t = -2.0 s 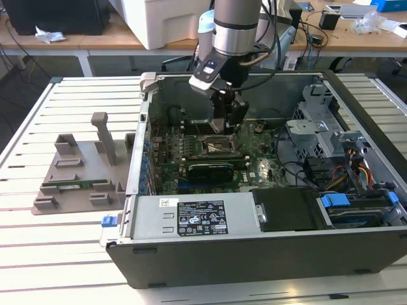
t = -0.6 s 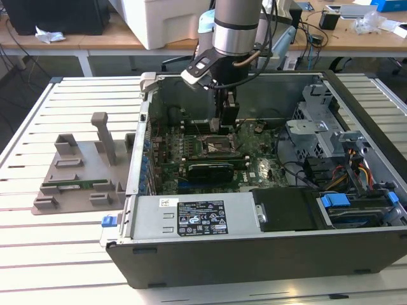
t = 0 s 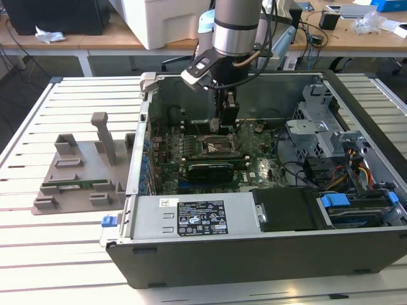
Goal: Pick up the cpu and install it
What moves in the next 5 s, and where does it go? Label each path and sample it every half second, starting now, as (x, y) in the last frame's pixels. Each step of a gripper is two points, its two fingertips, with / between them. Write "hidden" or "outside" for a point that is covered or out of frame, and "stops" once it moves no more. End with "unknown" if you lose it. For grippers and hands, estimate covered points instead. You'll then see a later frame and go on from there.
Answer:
square CPU chip: (220, 128) (220, 129) (220, 129) (219, 130) (219, 131) (219, 132) (219, 133) (219, 134) stops

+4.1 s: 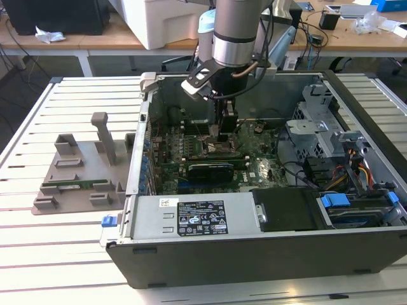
square CPU chip: (219, 135) (219, 136) (219, 137) (219, 138) (219, 139) (218, 140) (218, 142) stops
gripper: (222, 140)/(219, 128) (222, 141)/(219, 128) (221, 142)/(219, 129) (221, 143)/(219, 131) (221, 145)/(218, 133) (220, 147)/(218, 135) (220, 149)/(217, 136) stops

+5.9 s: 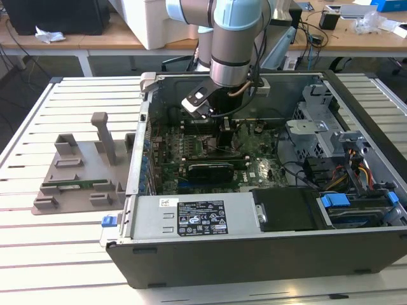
gripper: (219, 152)/(217, 138) (220, 147)/(217, 133) (220, 137)/(218, 130) (220, 121)/(220, 120) (221, 111)/(221, 111) (221, 109)/(221, 109) (221, 109)/(221, 109) (221, 109)/(221, 109) (222, 109)/(222, 109) (227, 109)/(227, 108) (234, 108)/(234, 108)

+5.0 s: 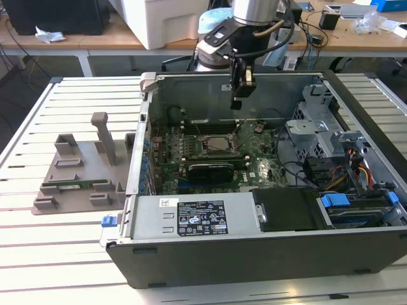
gripper: (234, 108)/(234, 108) (239, 108)/(239, 108) (243, 108)/(243, 108) (247, 109)/(247, 108) (249, 111)/(249, 111) (256, 112)/(256, 112) (260, 113)/(260, 113) (261, 115)/(261, 114) (261, 116)/(261, 116) (261, 118)/(261, 117) (261, 121)/(261, 121)

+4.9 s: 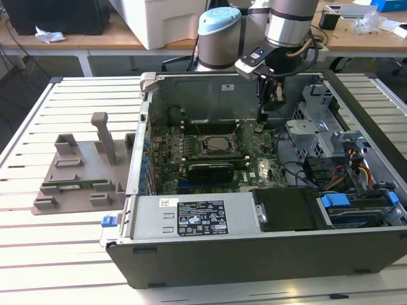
metal CPU socket load plate: (240, 135) (240, 135) (239, 134) (237, 133) (233, 132) (231, 132) (221, 140) (217, 143) stops
gripper: (261, 120)/(261, 120) (259, 125)/(259, 125) (256, 126)/(256, 126) (252, 126)/(252, 126) (243, 127)/(243, 127) (240, 128)/(240, 128) (238, 128)/(238, 128) (236, 129)/(236, 129) (232, 130)/(232, 130) (229, 130)/(229, 130) (225, 131)/(224, 131)

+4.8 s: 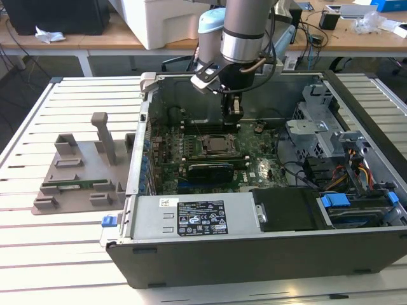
gripper: (226, 131)/(226, 131) (223, 131)/(223, 131) (220, 133)/(220, 133) (212, 138)/(212, 138) (206, 140)/(206, 140) (205, 140)/(205, 140) (205, 142)/(205, 142) (205, 142)/(205, 142) (205, 143)/(205, 143) (208, 143)/(208, 143) (211, 141)/(211, 141)

